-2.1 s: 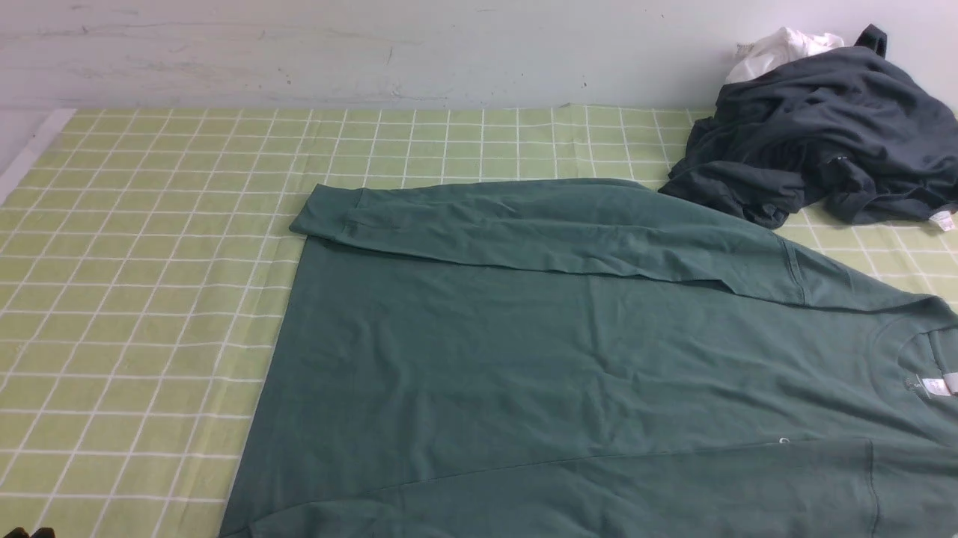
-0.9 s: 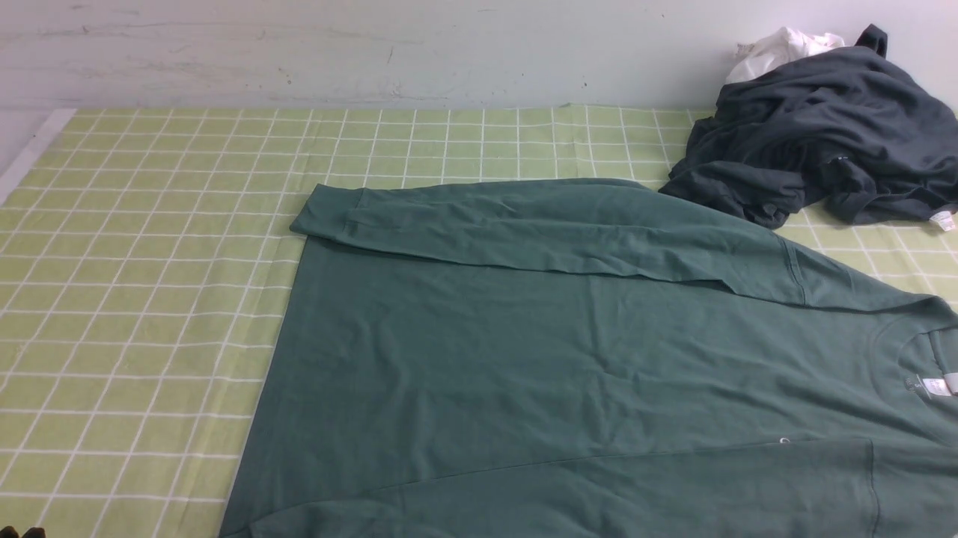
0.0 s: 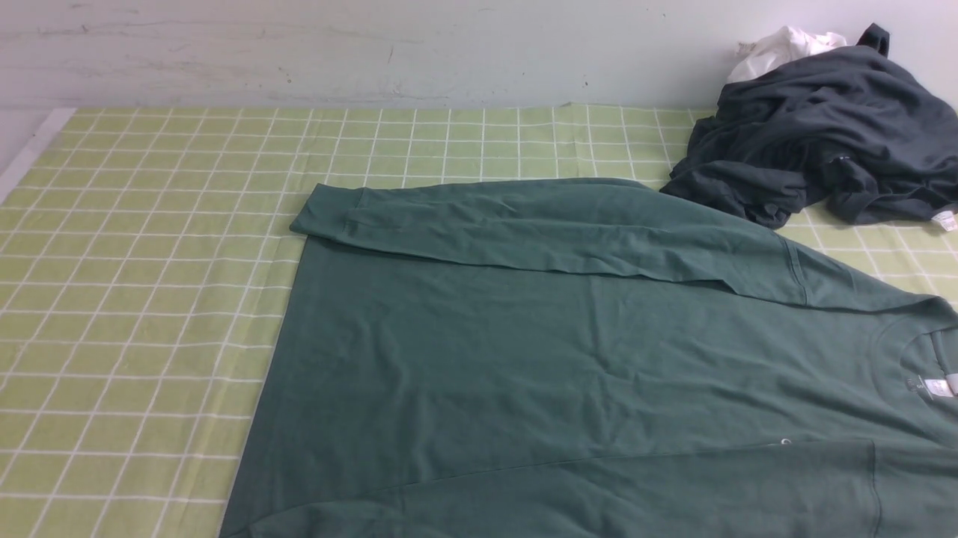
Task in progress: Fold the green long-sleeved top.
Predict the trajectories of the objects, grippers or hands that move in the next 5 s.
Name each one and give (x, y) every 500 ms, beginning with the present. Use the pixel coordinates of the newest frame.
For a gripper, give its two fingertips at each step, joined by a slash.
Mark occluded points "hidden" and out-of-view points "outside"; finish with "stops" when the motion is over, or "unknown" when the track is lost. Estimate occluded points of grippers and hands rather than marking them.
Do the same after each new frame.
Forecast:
robot's left gripper: outside outside (187, 517)/(193, 517) outside outside outside (208, 300)/(211, 300) (268, 233)/(299, 240) (297, 219)/(341, 220) (322, 217)/(325, 217) (266, 224)/(270, 225)
robot's right gripper: outside outside (833, 474)/(834, 474) (797, 457)/(798, 456) (794, 455)/(795, 454) (793, 454)/(794, 453) (792, 453)/(793, 453) (790, 453)/(791, 452) stops

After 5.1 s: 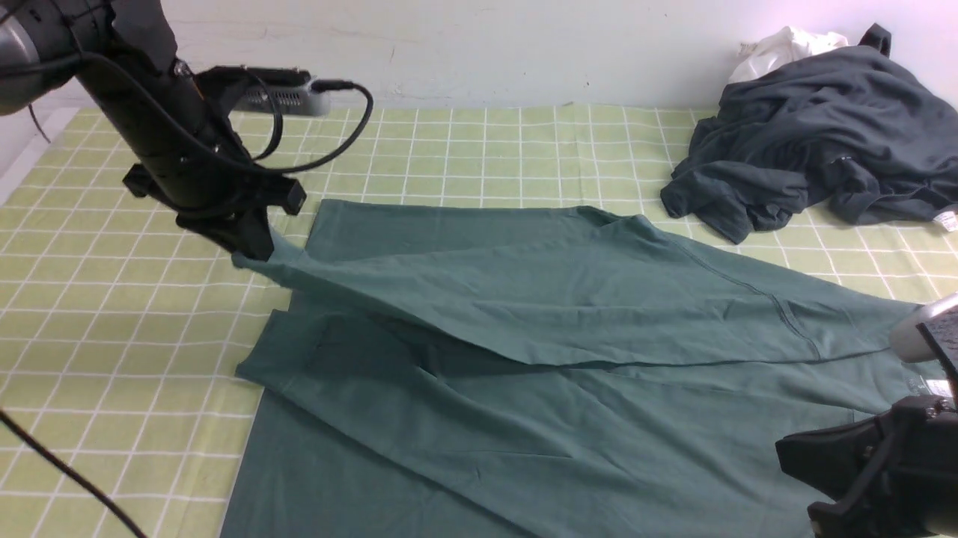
robot's left gripper: (257, 258)/(260, 259) (237, 400)/(244, 402) outside outside outside outside outside outside outside outside outside
robot's right gripper: (788, 452)/(788, 451) (787, 453)/(788, 453) (787, 458)/(787, 457) (785, 465)/(786, 464) (774, 433)/(775, 432) outside/(872, 510) outside/(855, 534) outside (853, 519)/(853, 517) (848, 516)/(849, 515) (844, 505)/(844, 503)

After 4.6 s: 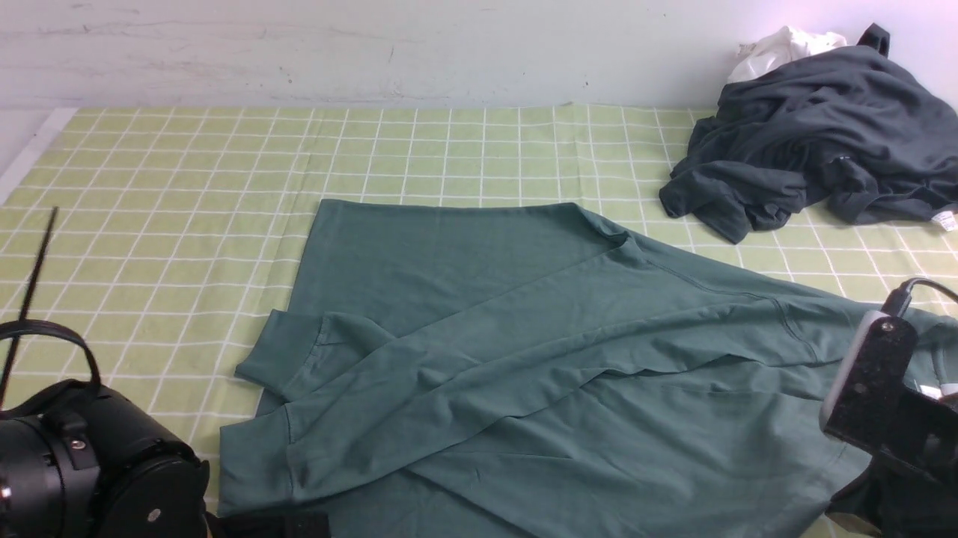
green long-sleeved top: (578, 390) (577, 389) (575, 389) (575, 383) (571, 339) (575, 298) (582, 292) stops
robot's left gripper: outside outside outside outside (262, 252)/(263, 252) (309, 164)/(310, 164) (298, 147)/(329, 158) (366, 239)/(375, 242) (361, 321)/(365, 322) (265, 296)/(270, 298) (224, 378)/(229, 381)
robot's right gripper: (844, 515)/(845, 513) (844, 505)/(844, 503) (841, 498)/(842, 497) (842, 501)/(843, 499) (866, 349)/(866, 348) (796, 246)/(796, 245) (787, 202)/(807, 184) (823, 321)/(824, 320) outside outside (930, 378)/outside

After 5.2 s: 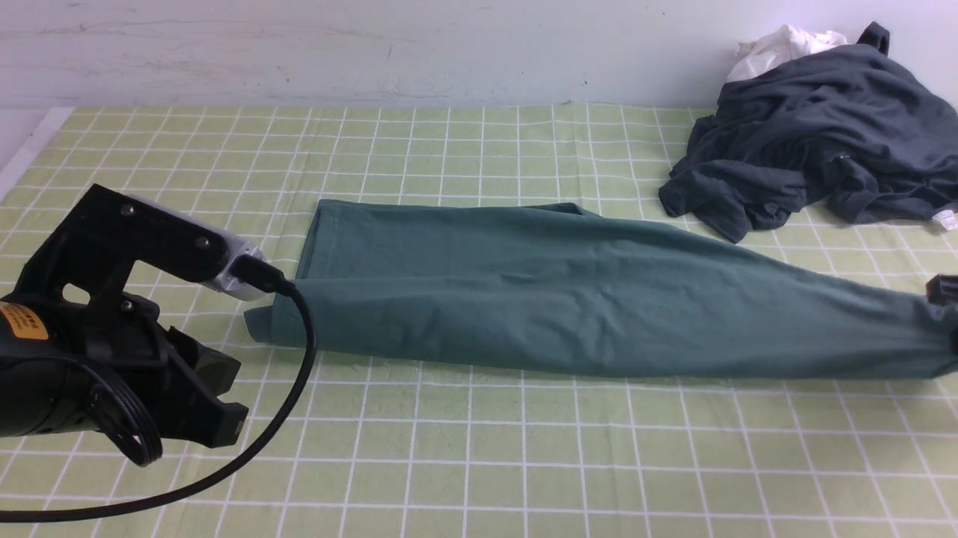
green long-sleeved top: (587, 297) (674, 296) (587, 297) stops
robot's left gripper: (225, 370)/(230, 373) (225, 371)/(230, 373) (225, 370)/(230, 373) (165, 331)/(171, 335) (146, 305)/(152, 308) (62, 302)/(70, 306) (30, 346)/(39, 349) (39, 356)/(47, 359) stops
robot's right gripper: outside outside (522, 171)/(526, 171) (469, 193)/(503, 184) (413, 286)/(414, 285) (476, 57)/(476, 57) outside outside (937, 495)/(937, 495) outside outside

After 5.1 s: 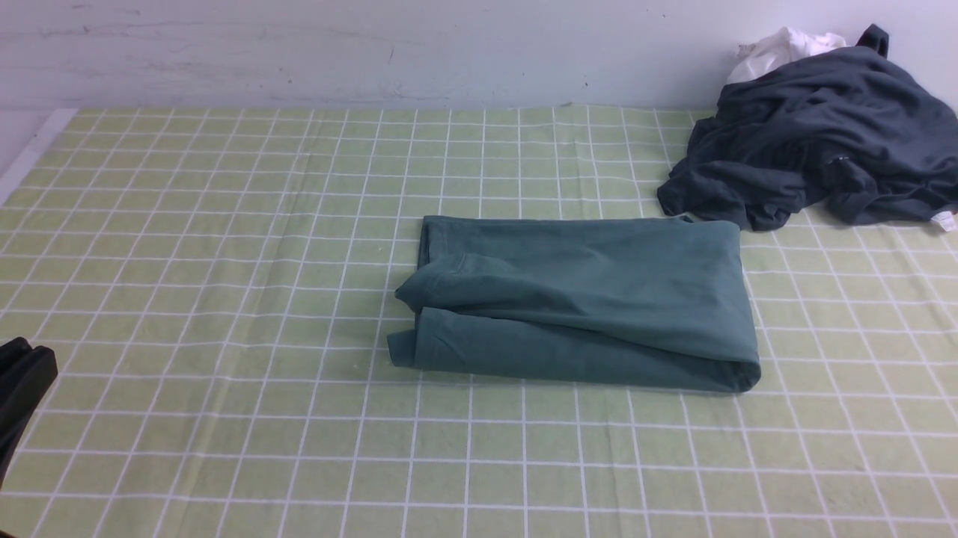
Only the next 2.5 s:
robot's left gripper: (38, 357)/(46, 360) (37, 363)/(46, 367) outside/(8, 482) outside stops

